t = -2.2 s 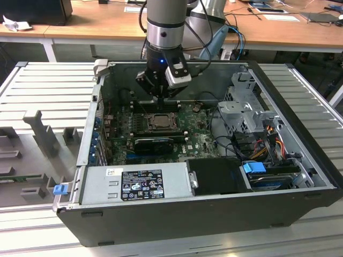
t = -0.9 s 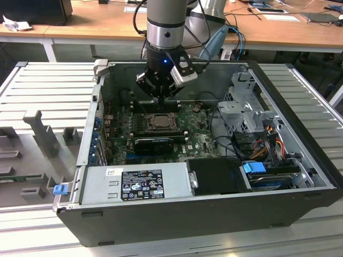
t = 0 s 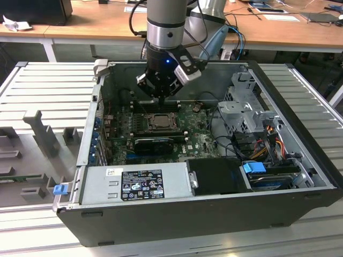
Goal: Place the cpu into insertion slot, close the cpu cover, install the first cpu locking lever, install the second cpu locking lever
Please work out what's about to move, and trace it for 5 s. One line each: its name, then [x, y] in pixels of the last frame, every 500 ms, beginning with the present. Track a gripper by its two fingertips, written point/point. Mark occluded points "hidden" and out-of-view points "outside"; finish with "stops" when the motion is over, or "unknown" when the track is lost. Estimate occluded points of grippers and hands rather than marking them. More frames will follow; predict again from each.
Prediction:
gripper: [161, 108]/[160, 108] [159, 107]/[159, 107] [155, 108]/[155, 108] [155, 109]/[155, 109] [155, 109]/[155, 109] [154, 109]/[154, 109] [148, 110]/[148, 110] [142, 110]/[142, 110] [139, 109]/[139, 109] [136, 107]/[136, 107] [134, 106]/[134, 106]

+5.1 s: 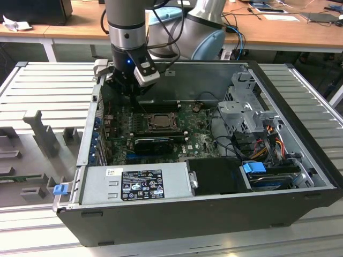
metal CPU locking lever: [142, 107] [142, 107] [142, 107] [143, 106] [145, 106] [146, 106] [147, 105] [151, 106] [159, 109] stops
gripper: [134, 106]/[133, 106] [133, 105]/[132, 105] [133, 103]/[132, 103] [134, 103]/[134, 103] [139, 103]/[139, 103] [140, 103]/[140, 103] [142, 103]/[142, 103] [145, 103]/[145, 103] [148, 103]/[148, 103] [151, 103]/[151, 103] [153, 102]/[153, 102]

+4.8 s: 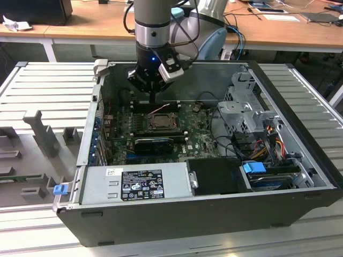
gripper: [152, 103]/[152, 103] [154, 102]/[154, 102] [156, 104]/[156, 104] [158, 105]/[158, 105] [159, 106]/[159, 106] [161, 106]/[161, 106] [163, 107]/[163, 107] [163, 107]/[163, 107] [163, 107]/[163, 107] stops

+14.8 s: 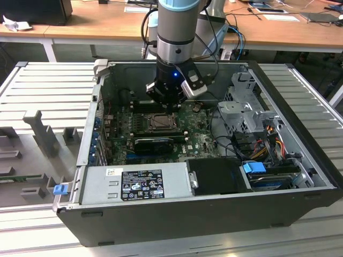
gripper: [169, 114]/[169, 114] [169, 114]/[169, 114] [169, 115]/[169, 115] [169, 115]/[169, 115] [169, 117]/[169, 117] [170, 119]/[169, 119] [170, 121]/[170, 121] [170, 122]/[170, 122] [169, 123]/[169, 123] [167, 124]/[167, 124] [160, 124]/[159, 124]

